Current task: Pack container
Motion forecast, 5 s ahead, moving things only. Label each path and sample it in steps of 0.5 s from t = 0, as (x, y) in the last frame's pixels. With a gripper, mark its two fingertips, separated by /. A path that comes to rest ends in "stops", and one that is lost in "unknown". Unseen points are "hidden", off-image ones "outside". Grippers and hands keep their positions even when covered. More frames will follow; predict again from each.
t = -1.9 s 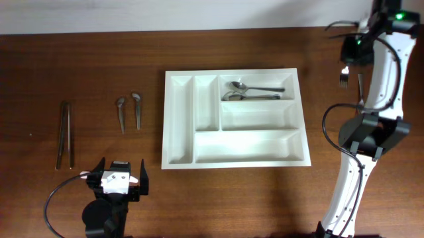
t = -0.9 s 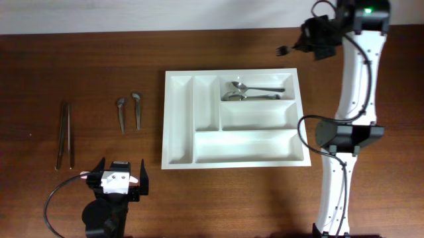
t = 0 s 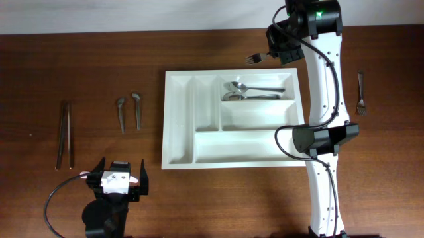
silver fork: (277, 52) (287, 51) (290, 51) (287, 50) (286, 47) (283, 62) (275, 85) (264, 90) (259, 103) (260, 113) (260, 113)
robot's right gripper: (272, 52)/(272, 52) (280, 51)/(280, 51) (283, 50)/(283, 50) (284, 50)/(284, 50) (291, 44)/(291, 44) (284, 60)/(284, 61) (276, 84)/(276, 84) (261, 91)/(261, 92) (257, 105)/(257, 106) (261, 114)/(262, 120) (272, 73)/(287, 90)

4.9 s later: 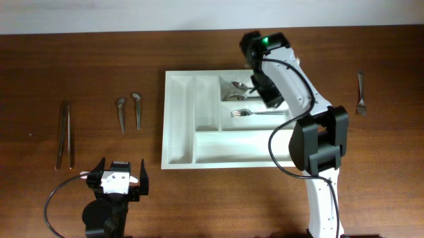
silver fork: (361, 94) hidden (361, 94) (361, 94) (361, 94) (361, 94) (361, 94) (361, 94) (365, 91) (370, 87) (381, 82)
robot's right gripper: (268, 89)/(278, 103) (307, 49)/(340, 57) (356, 57)/(391, 58) (345, 75)/(376, 77) (347, 80)/(376, 84) (343, 87)/(371, 91) (342, 90)/(370, 94) (345, 89)/(367, 93) (355, 91)/(362, 92) (362, 96)/(362, 96) (384, 75)/(385, 75)

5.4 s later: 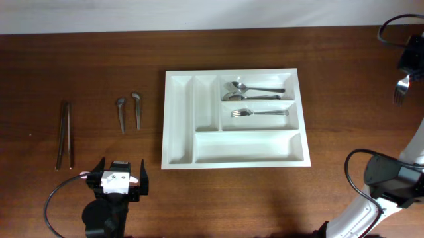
silver fork: (408, 73) (374, 89) (335, 96) (295, 102) (274, 116) (260, 124) stops
robot's right gripper: (409, 69)/(409, 69) (376, 84)/(376, 84) (327, 89)/(328, 89) (288, 102)/(290, 104) (270, 104)/(270, 107) (263, 71)/(270, 91) (340, 59)/(362, 84) (389, 86)/(415, 112) (401, 96)/outside (389, 99)/(416, 122) (386, 99)/(413, 121)

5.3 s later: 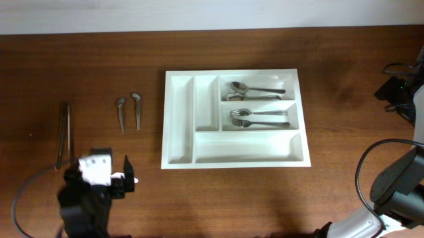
metal tongs: (65, 135) (65, 135) (65, 135) (65, 135) (65, 135) (65, 135) (65, 135) (65, 135) (68, 135) (96, 124) (139, 105)
robot's left gripper: (85, 160)/(125, 158) (65, 124)/(104, 121) (57, 137)/(90, 130) (44, 136)/(77, 130) (41, 138)/(74, 131) (52, 144)/(83, 137) (53, 143)/(83, 139) (57, 145)/(87, 141) (65, 143)/(78, 142) (60, 124)/(65, 123) (110, 67)/(112, 68)

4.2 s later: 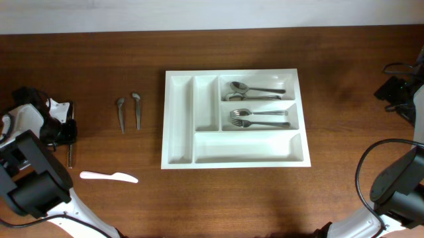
metal tongs: (70, 135) (113, 116) (156, 98) (204, 100) (249, 122) (262, 132) (259, 138) (258, 143) (250, 145) (246, 146) (245, 146)
robot's left gripper: (69, 142)/(74, 142) (63, 95)/(67, 95) (144, 74)/(147, 77) (207, 101)/(209, 104) (249, 124)/(250, 128) (256, 131)/(257, 135) (254, 136)/(255, 140) (253, 140)/(254, 145) (252, 137)/(254, 146) (238, 124)/(243, 138) (199, 59)/(217, 74)

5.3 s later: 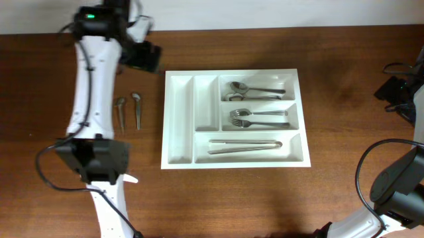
robot's left gripper: (125, 62)/(157, 68) (90, 72)/(123, 69) (103, 96)/(132, 92) (95, 101)/(125, 97) (99, 110)/(128, 106) (100, 108)/(129, 106) (105, 110)/(134, 108) (106, 112)/(134, 110) (107, 112)/(135, 109) (108, 112)/(134, 109) (117, 111)/(126, 110)

